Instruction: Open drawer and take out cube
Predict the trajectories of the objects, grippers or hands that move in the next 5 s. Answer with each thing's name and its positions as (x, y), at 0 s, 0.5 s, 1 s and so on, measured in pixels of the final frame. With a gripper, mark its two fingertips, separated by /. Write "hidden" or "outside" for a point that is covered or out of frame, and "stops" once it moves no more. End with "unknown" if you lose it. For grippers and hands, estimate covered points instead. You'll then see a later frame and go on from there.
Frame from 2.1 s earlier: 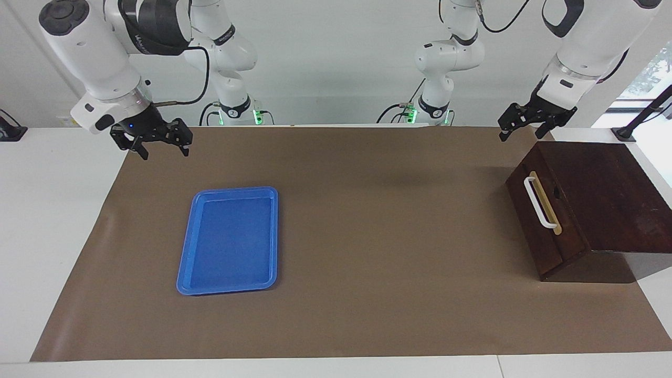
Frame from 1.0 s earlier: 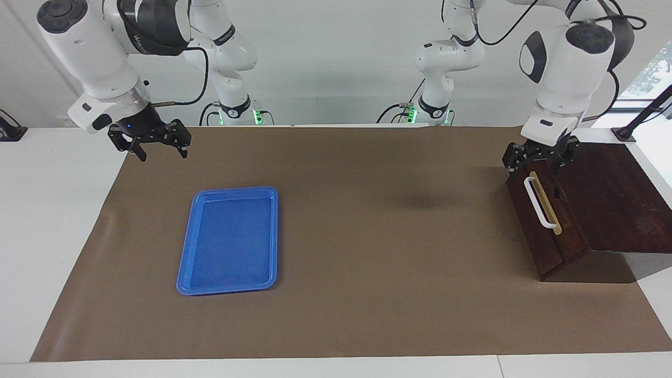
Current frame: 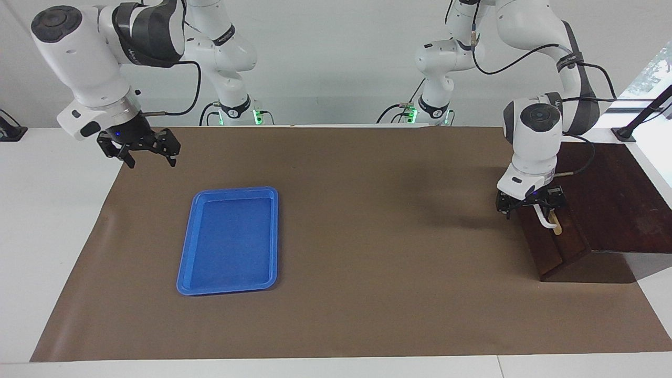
yellow cube: hidden hidden (508, 198) (504, 198) (501, 197) (501, 197) (501, 197) (498, 194) (461, 163) (415, 169) (370, 186)
wooden drawer with white handle: (580, 210) (580, 210) (534, 209) (522, 209) stops
robot's left gripper: (510, 217)/(545, 215) (505, 222)/(538, 218) (443, 224)/(474, 220) (448, 223)/(480, 217) (508, 209)/(536, 196) (505, 216)/(526, 201) (499, 210)/(515, 199) (509, 192)/(522, 183) (459, 174)/(464, 159) (402, 183)/(400, 167) (380, 196)/(377, 181)
robot's right gripper: (134, 164)/(173, 163) (128, 185)/(164, 185) (128, 193)/(162, 194) (128, 192)/(162, 193) (130, 192)/(163, 194) (146, 189)/(175, 194) (181, 182)/(204, 193) (232, 170)/(245, 189) (273, 165)/(280, 188) (309, 163)/(315, 187) (325, 163)/(331, 188)

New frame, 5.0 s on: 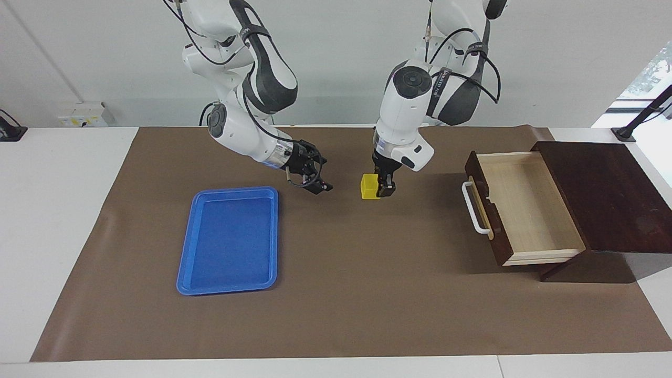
yellow cube: (371, 186) (359, 184) (354, 183) (353, 183) (353, 183) (352, 183) (352, 183) (321, 194) (242, 224) (231, 231) (233, 229)
wooden drawer with white handle: (522, 209) (522, 209) (522, 209) (522, 209) (522, 209) (522, 209) (522, 209) (523, 209) (531, 208) (556, 208) (580, 210)
robot's left gripper: (380, 196)/(377, 181) (368, 192)/(364, 178) (363, 192)/(358, 177) (363, 192)/(358, 178) (362, 192)/(358, 178) (362, 192)/(358, 178) (412, 209)/(399, 184) (473, 222)/(461, 195) (498, 224)/(489, 196) (554, 222)/(543, 194) (554, 224)/(545, 196)
robot's right gripper: (325, 163)/(330, 187) (335, 172)/(340, 197) (346, 174)/(353, 198) (348, 173)/(356, 196) (349, 178)/(354, 196) (350, 181)/(354, 196) (348, 182)/(352, 197) (305, 197)/(307, 213) (245, 220)/(244, 236) (232, 228)/(231, 242) (233, 225)/(232, 241)

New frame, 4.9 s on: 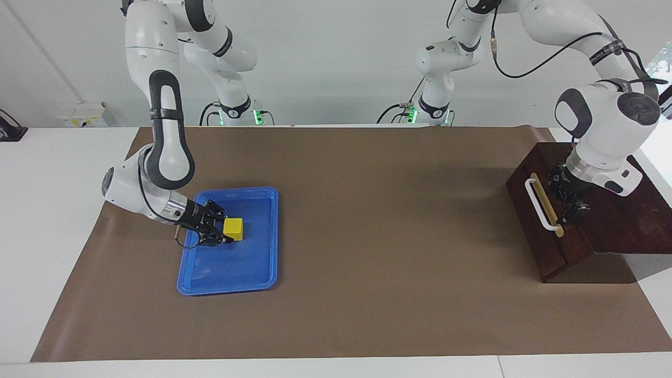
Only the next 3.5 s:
robot's left gripper: (559, 222)/(549, 195) (518, 221)/(519, 194) (504, 165)/(529, 150) (488, 154)/(519, 148) (495, 146)/(527, 141) (503, 144)/(536, 141) stops
robot's right gripper: (233, 226)/(232, 241) (233, 219)/(231, 244) (223, 205)/(226, 229) (214, 178)/(231, 196) (175, 154)/(209, 156) (153, 140)/(191, 135) (146, 140)/(185, 137) (147, 142)/(185, 138)

